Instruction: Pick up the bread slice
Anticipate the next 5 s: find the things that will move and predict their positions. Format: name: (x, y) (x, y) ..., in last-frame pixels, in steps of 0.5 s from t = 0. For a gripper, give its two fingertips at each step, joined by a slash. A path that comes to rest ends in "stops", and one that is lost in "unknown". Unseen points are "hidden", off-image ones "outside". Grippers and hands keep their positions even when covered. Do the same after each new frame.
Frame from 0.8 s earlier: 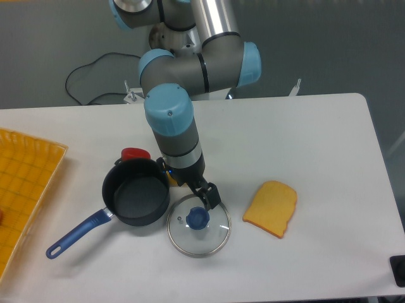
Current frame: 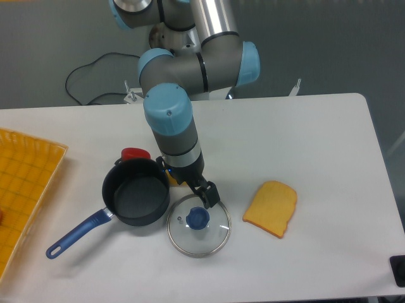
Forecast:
gripper: (209, 207)/(182, 185) (223, 204)/(195, 183) (267, 200)/(234, 184) (278, 198)/(243, 190) (277, 203)/(243, 197) (287, 196)/(253, 195) (286, 196)/(253, 199) (288, 201)/(256, 205) (289, 202)/(256, 207) (287, 204)/(255, 209) (277, 207)/(265, 208)

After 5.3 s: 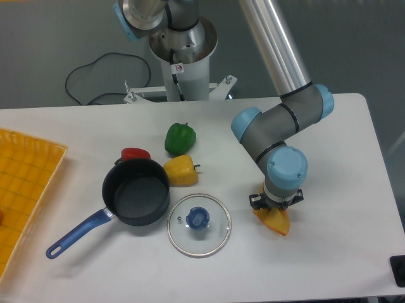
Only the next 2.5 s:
bread slice: (273, 208) (271, 207) (239, 213) (198, 205) (170, 198) (163, 194)
gripper: (272, 207)/(270, 207) (275, 202)/(273, 202) (240, 211)/(238, 211) (193, 207)/(190, 205) (165, 201)/(163, 200) (164, 197)/(160, 194)

